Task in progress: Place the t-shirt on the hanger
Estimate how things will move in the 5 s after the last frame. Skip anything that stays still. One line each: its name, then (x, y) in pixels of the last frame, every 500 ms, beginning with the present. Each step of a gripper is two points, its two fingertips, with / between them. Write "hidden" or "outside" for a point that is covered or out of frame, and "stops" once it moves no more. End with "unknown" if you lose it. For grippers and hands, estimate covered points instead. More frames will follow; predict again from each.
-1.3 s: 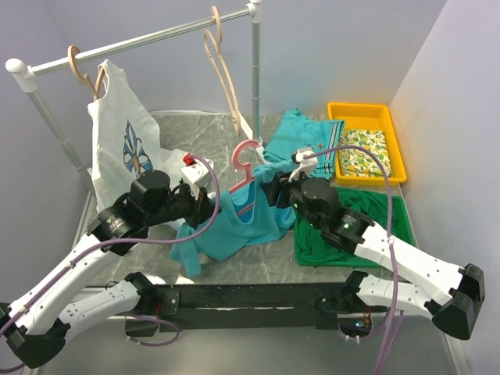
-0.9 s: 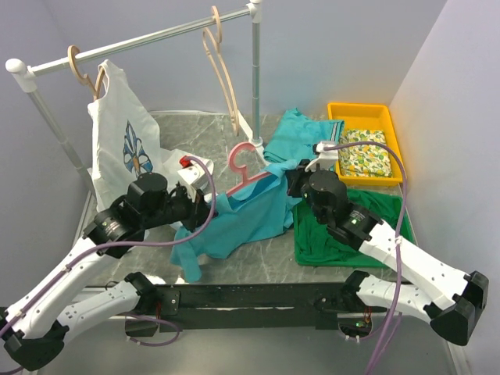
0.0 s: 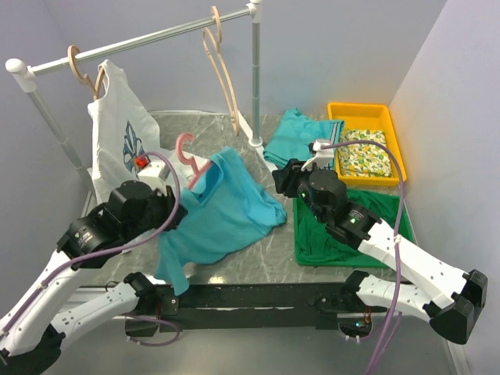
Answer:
teal t-shirt: (220, 213) (219, 189) (212, 165) (205, 163) (197, 168) (192, 165) (195, 157) (193, 149) (187, 148) (183, 152) (180, 153)
pink hanger: (200, 177) (181, 140) (164, 97) (165, 94) (167, 107) (167, 106) (164, 91) (151, 77) (141, 75) (147, 81) (150, 83)
robot's left gripper: (186, 210)/(187, 211) (189, 167)/(190, 167) (176, 121)/(177, 120) (176, 122)/(177, 122) (168, 145)/(170, 145) (167, 145)/(168, 145) (161, 126)/(162, 126) (158, 117)/(160, 117) (149, 113)/(151, 112) (143, 117)/(168, 113) (181, 108)/(214, 115)

